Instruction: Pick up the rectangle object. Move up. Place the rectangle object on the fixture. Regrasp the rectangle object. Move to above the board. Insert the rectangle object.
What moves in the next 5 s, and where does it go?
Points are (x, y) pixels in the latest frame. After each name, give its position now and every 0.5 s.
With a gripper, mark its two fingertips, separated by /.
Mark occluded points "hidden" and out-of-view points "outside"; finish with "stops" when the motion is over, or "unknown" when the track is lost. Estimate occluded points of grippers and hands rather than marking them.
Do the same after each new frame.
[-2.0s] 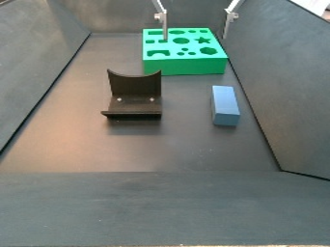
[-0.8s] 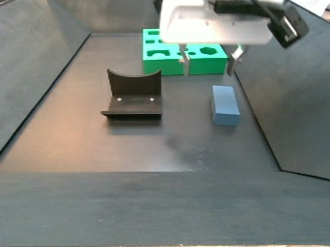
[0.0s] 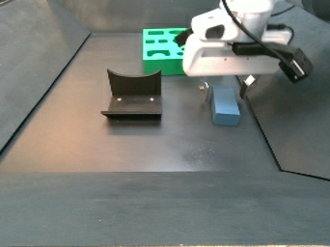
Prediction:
blue rectangular block: (225, 105) (232, 107) (230, 109) (228, 109) (234, 93) (239, 76) (243, 58) (243, 33) (235, 17) (216, 16) (197, 15)
gripper: (207, 100)/(239, 98) (215, 101)/(230, 101) (214, 103)/(229, 103) (213, 102)/(228, 102) (217, 88)/(233, 87) (219, 75)/(235, 75) (223, 54)/(241, 54) (229, 30)/(248, 31) (214, 12)/(234, 14) (197, 3)/(219, 5) (180, 0)/(202, 2)

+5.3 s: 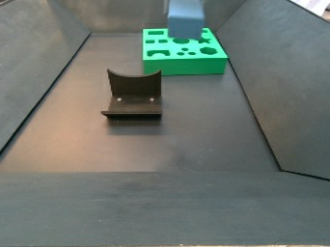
blue rectangular block: (186, 15) (168, 24) (152, 32) (139, 36) (135, 53) (135, 80) (134, 87) stops
gripper: (172, 11)/(192, 13) (155, 21)/(175, 22) (142, 21)/(161, 22) (127, 21)/(147, 22) (125, 39)/(144, 39) (125, 69)/(142, 68) (125, 74)/(141, 73) (113, 70)/(150, 69) (107, 42)/(148, 42) (105, 17)/(148, 15) (108, 7)/(151, 3)

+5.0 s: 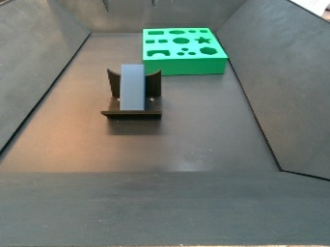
blue rectangular block: (133, 88) (133, 88) (133, 88) (133, 88) (133, 88) (133, 88) (133, 88) (134, 87) (135, 87) (128, 65) (122, 34)
gripper: (108, 7)/(151, 3) (108, 10)/(151, 5) (108, 12)/(151, 6) (108, 10)/(153, 6) (107, 7)/(154, 5) (109, 13)/(155, 9) (115, 49)/(157, 45) (117, 73)/(156, 70) (127, 83)/(144, 81) (120, 62)/(138, 60) (113, 30)/(133, 27)

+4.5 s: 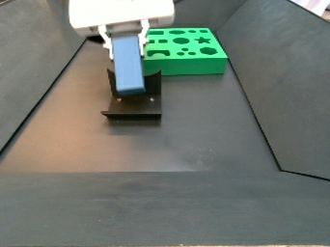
blue rectangular block: (128, 65) (122, 34) (115, 3) hidden hidden hidden hidden hidden hidden hidden (161, 1)
gripper: (120, 62)/(138, 60) (113, 30)/(133, 27) outside outside outside outside outside outside outside outside outside

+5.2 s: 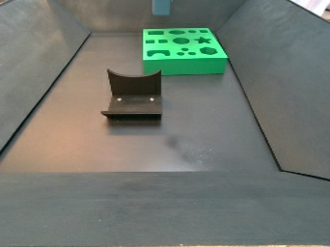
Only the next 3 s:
blue rectangular block: (161, 1) (160, 7) (156, 13) (155, 16) (155, 17) (158, 19) (160, 21)
gripper: outside outside/(165, 0) (149, 7)/(161, 8) (147, 11)/(159, 11) (148, 11)/(159, 11) (151, 12)/(162, 12) (153, 16)/(164, 16)

